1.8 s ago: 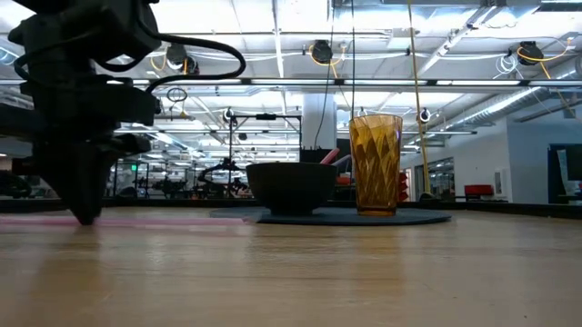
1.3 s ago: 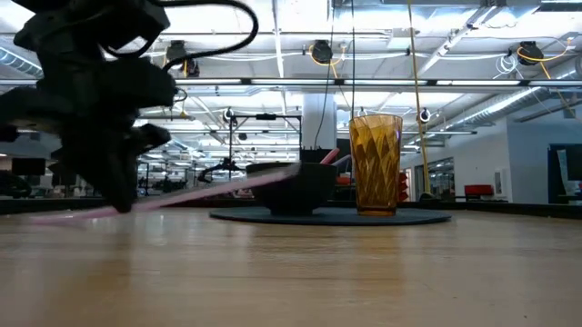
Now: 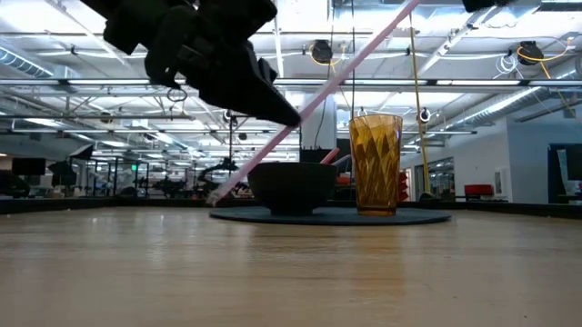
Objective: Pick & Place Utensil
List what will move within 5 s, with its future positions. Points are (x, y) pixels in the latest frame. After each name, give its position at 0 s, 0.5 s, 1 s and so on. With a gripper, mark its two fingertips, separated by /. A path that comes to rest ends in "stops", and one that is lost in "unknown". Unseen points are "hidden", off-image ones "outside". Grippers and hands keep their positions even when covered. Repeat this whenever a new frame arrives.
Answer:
wrapped pink straw: (316, 102) (327, 80) (335, 70) (335, 69) (335, 69) (335, 69) (334, 70) (339, 61) (356, 31) (378, 12) (400, 26)
robot's left gripper: (295, 120)/(295, 120) (318, 86)/(317, 86) (326, 75)/(326, 75) (326, 76)/(326, 75) (326, 76)/(326, 76) (326, 77)/(325, 76) (326, 76)/(325, 75) (311, 77)/(306, 75) (214, 125)/(198, 123) (206, 129)/(187, 128) (212, 124)/(193, 122)

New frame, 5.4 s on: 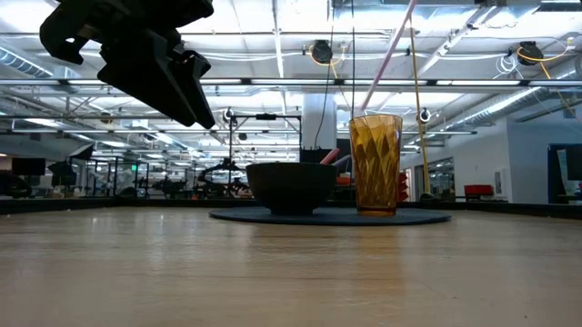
wrapped pink straw: (397, 38) (395, 70) (390, 91) (386, 112) (384, 124) (384, 125) (383, 125) (383, 126) (389, 127) (395, 132) (395, 132)
robot's left gripper: (212, 124)/(193, 123) (213, 123)/(195, 121) (213, 123)/(195, 122) (215, 121)/(196, 120) (216, 120)/(197, 119) (216, 120)/(197, 119) (216, 120)/(197, 119) (215, 120)/(197, 119) (215, 120)/(197, 119) (219, 118)/(201, 118) (240, 99)/(227, 103)
robot's right gripper: outside outside (403, 26)/(403, 26) (392, 56)/(392, 56) (384, 79)/(384, 79) (384, 80)/(384, 81) (379, 70)/(382, 75) (379, 61)/(383, 69) (386, 50)/(392, 59) (405, 21)/(410, 32) (428, 7)/(428, 22)

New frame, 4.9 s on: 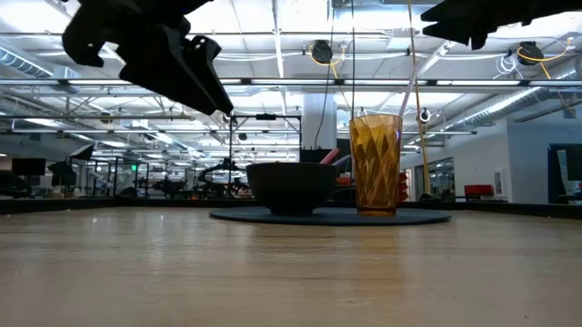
robot's left gripper: (230, 108)/(214, 110) (242, 7)/(236, 2) (213, 1)/outside (177, 39)/(170, 31) (173, 58)/(164, 51) (169, 66)/(159, 59) (158, 61)/(147, 54) (145, 66)/(131, 59) (141, 76)/(123, 68) (144, 80)/(130, 73) (144, 80)/(130, 73)
robot's right gripper: (424, 13)/(426, 26) outside/(444, 9) (464, 23)/(448, 36) (472, 36)/(451, 48) (471, 59)/(450, 69) (479, 59)/(455, 70) (483, 59)/(459, 70) (483, 61)/(459, 71) (484, 64)/(460, 74) (481, 71)/(458, 82) (467, 92)/(450, 101)

